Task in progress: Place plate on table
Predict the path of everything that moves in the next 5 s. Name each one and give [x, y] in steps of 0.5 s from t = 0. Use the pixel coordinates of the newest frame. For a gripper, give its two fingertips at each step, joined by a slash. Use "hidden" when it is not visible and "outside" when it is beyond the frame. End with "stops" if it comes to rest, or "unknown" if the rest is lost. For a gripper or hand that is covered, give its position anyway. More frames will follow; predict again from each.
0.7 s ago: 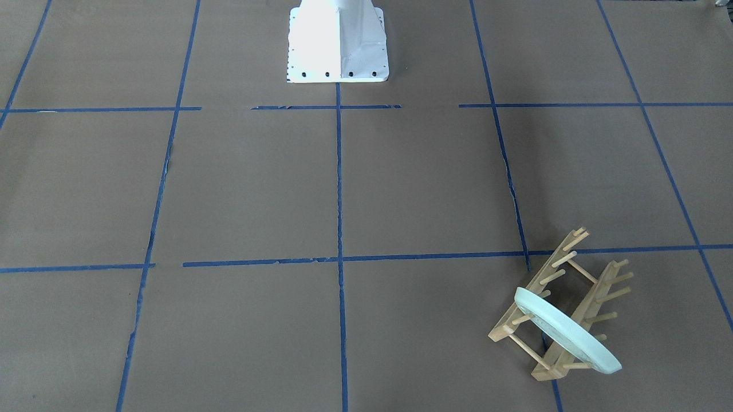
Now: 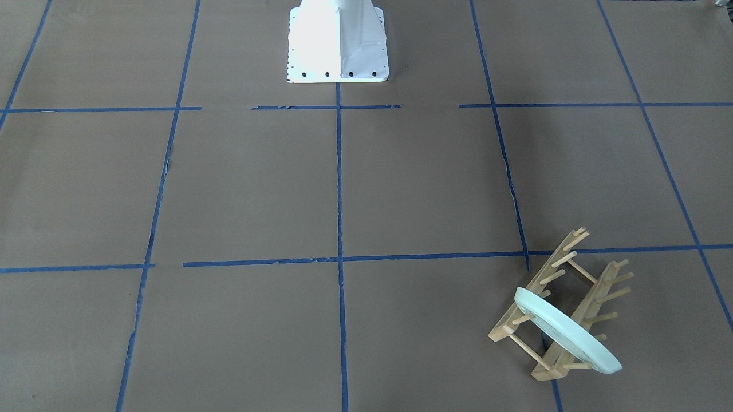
light blue plate: [567, 331] [567, 331] [567, 331] [567, 331] [567, 331] [567, 331] [560, 326] [514, 286] [468, 247] [441, 215] [440, 194]
robot's left gripper: outside outside [730, 230]/[698, 223] [621, 266]/[613, 281] [593, 313]/[605, 345] [586, 336]/[600, 366] [588, 350]/[589, 353] [592, 311]/[592, 312] [464, 274]/[464, 276] [419, 224]/[418, 225] [414, 202]/[413, 202]

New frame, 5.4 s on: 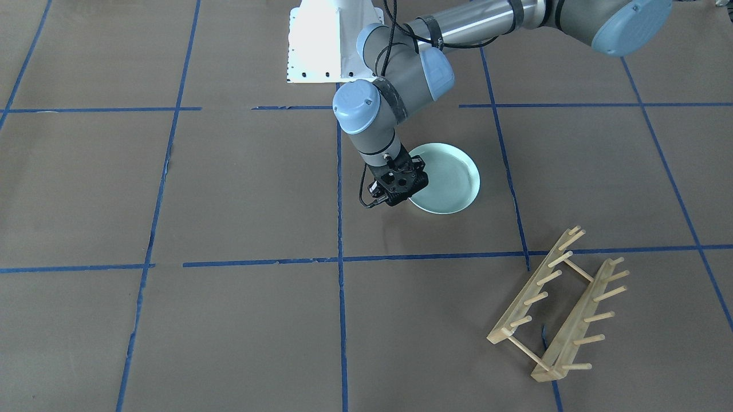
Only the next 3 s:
robot's left gripper: [408, 196]/[405, 197] [440, 190]/[410, 200] [604, 215]/[551, 211] outside outside stops

